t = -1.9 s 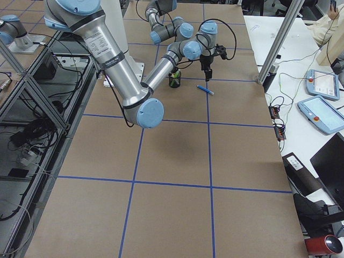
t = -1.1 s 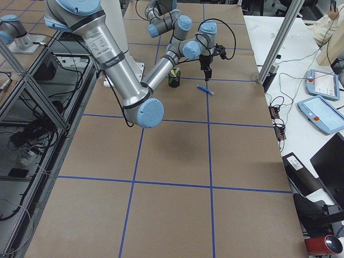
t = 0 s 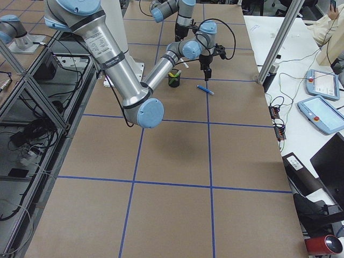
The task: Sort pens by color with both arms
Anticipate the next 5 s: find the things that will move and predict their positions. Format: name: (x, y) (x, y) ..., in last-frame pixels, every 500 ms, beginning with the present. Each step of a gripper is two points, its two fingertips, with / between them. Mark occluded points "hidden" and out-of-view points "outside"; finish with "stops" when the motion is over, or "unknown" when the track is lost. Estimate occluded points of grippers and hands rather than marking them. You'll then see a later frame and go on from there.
red and white marker: (182, 61) (197, 63) (212, 65) (214, 70) (209, 77) (206, 81) stops
robot's left gripper: (176, 55)/(177, 56) (195, 52)/(195, 53) (209, 59)/(209, 60) (209, 67)/(209, 68) (204, 71)/(204, 72) (204, 70)/(204, 73) (205, 60)/(205, 63) (199, 47)/(199, 49) (197, 41)/(197, 44) stops
robot's right gripper: (202, 70)/(206, 80) (202, 70)/(206, 80) (201, 69)/(205, 79) (200, 68)/(204, 78) (200, 67)/(204, 77) (200, 67)/(204, 77) (199, 62)/(202, 73) (192, 61)/(195, 70) (188, 59)/(190, 67) (184, 62)/(186, 69) (185, 64)/(187, 70)

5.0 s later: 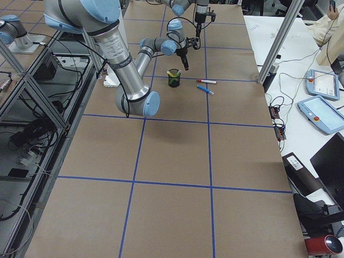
green highlighter: (175, 77) (175, 77) (175, 77) (175, 77) (175, 77) (175, 77) (175, 77) (175, 77) (176, 75) (176, 71) (179, 68)
robot's right gripper: (185, 64)/(187, 70) (185, 67)/(188, 72) (183, 67)/(186, 73) (182, 69)/(184, 74) (181, 69)/(183, 74) (181, 70)/(182, 73) (181, 71)/(182, 73) (181, 71)/(182, 73) (180, 71)/(181, 72) (181, 65)/(181, 67) (185, 62)/(186, 63)

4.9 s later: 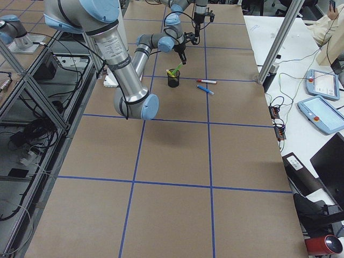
green highlighter: (177, 69) (184, 65) (191, 62) (198, 61) (205, 63) (208, 63) (208, 63) (207, 65) (207, 67) (207, 70) (208, 72)
robot's right gripper: (183, 63)/(184, 64) (190, 59)/(190, 61) (198, 55)/(199, 57) (207, 54)/(208, 55) (214, 57)/(215, 58) (215, 58)/(216, 60) (216, 59)/(217, 61) (217, 61)/(217, 63) (215, 64)/(215, 65) (214, 64)/(214, 66) (213, 61)/(215, 67)

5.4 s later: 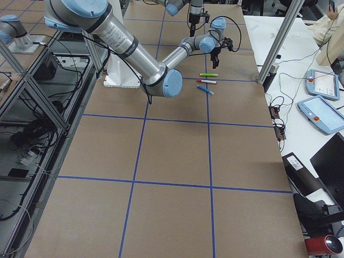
robot's left gripper: (190, 40)/(190, 43) (186, 44)/(187, 46) (179, 48)/(181, 51) (177, 53)/(179, 57) (174, 61)/(176, 65) (172, 66)/(174, 70) (172, 69)/(175, 73) (170, 71)/(172, 74) stops
robot's right gripper: (212, 61)/(214, 68) (212, 70)/(216, 78) (212, 84)/(217, 92) (213, 90)/(219, 100) (212, 91)/(218, 101) (212, 94)/(219, 106) stops

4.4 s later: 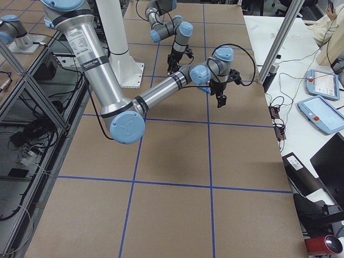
yellow highlighter: (173, 77) (173, 77) (173, 77) (173, 77) (173, 77) (173, 77) (174, 75) (175, 67) (177, 60) (192, 56) (212, 53)
robot's left gripper: (168, 71)/(171, 75) (168, 72)/(171, 75) (168, 72)/(170, 75) (168, 72)/(170, 75) (168, 73)/(170, 76) (168, 73)/(169, 75) (168, 73)/(169, 74) (167, 67)/(168, 68) (170, 56)/(170, 57) (185, 47)/(186, 48) (204, 48)/(204, 49)

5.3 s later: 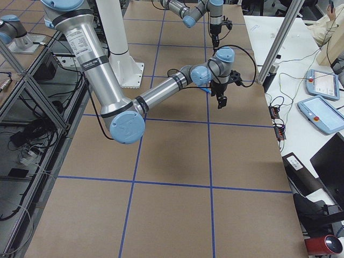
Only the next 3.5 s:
robot's left gripper: (214, 51)/(214, 52) (215, 53)/(216, 54) (209, 61)/(209, 62) (208, 62)/(208, 64) (210, 54)/(209, 59) (214, 32)/(212, 37) (206, 13)/(204, 17) (197, 3)/(195, 6)
robot's right gripper: (213, 97)/(219, 108) (213, 97)/(219, 108) (212, 98)/(219, 109) (212, 98)/(219, 110) (216, 99)/(222, 111) (225, 109)/(232, 123) (225, 125)/(232, 141) (214, 137)/(220, 155)

